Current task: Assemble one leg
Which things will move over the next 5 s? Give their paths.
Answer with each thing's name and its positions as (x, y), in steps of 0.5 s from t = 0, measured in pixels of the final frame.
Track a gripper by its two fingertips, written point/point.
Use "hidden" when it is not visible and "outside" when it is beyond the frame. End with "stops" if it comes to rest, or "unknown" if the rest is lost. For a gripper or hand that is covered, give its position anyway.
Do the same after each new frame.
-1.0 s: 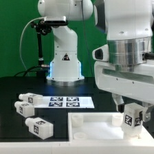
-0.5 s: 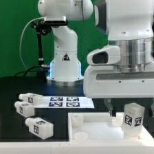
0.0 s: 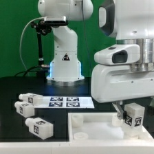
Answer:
gripper: (125, 118)/(150, 114) (129, 117)/(142, 117) (129, 116)/(140, 119) (124, 116)/(142, 120) (115, 116)/(145, 116) (122, 118)/(148, 114) (127, 117)/(141, 117) (130, 116)/(140, 119) (128, 115)/(142, 122) (115, 118)/(144, 121) (121, 117)/(150, 116)

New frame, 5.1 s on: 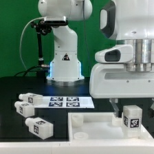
gripper: (121, 117)/(149, 116) (128, 117)/(141, 118) (130, 116)/(137, 120) (123, 116)/(146, 121) (116, 117)/(146, 118) (121, 116)/(142, 115) (125, 116)/(138, 116) (130, 114)/(138, 118) (131, 114)/(135, 118) (132, 114)/(132, 118) (132, 114)/(131, 118)

